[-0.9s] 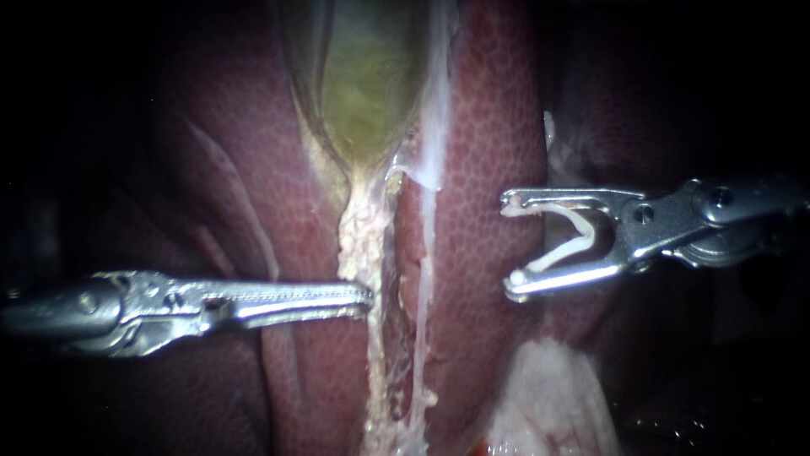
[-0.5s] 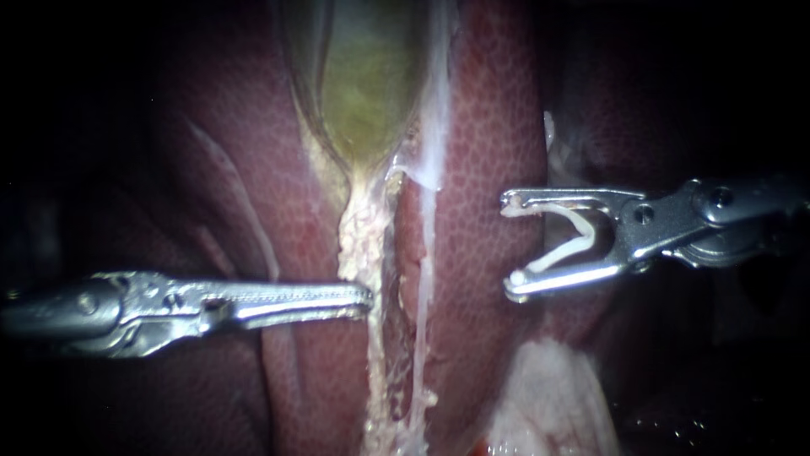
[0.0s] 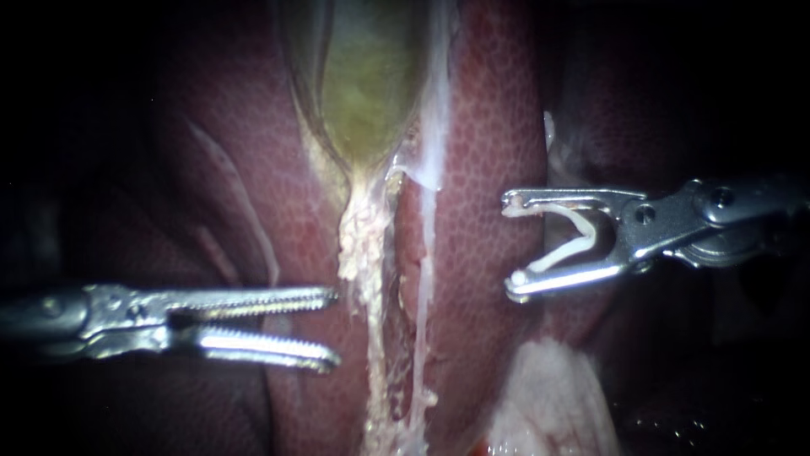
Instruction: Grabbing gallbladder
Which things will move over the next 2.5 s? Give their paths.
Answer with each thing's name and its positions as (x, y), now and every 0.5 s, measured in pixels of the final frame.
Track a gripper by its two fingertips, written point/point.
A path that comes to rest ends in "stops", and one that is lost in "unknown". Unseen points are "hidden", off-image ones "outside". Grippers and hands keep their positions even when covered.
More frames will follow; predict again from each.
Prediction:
left gripper: (337, 295)/(337, 362) (314, 220)/(323, 327) (343, 198)/(360, 298) (378, 221)/(381, 249) (369, 230)/(369, 240) (281, 188)/(281, 198)

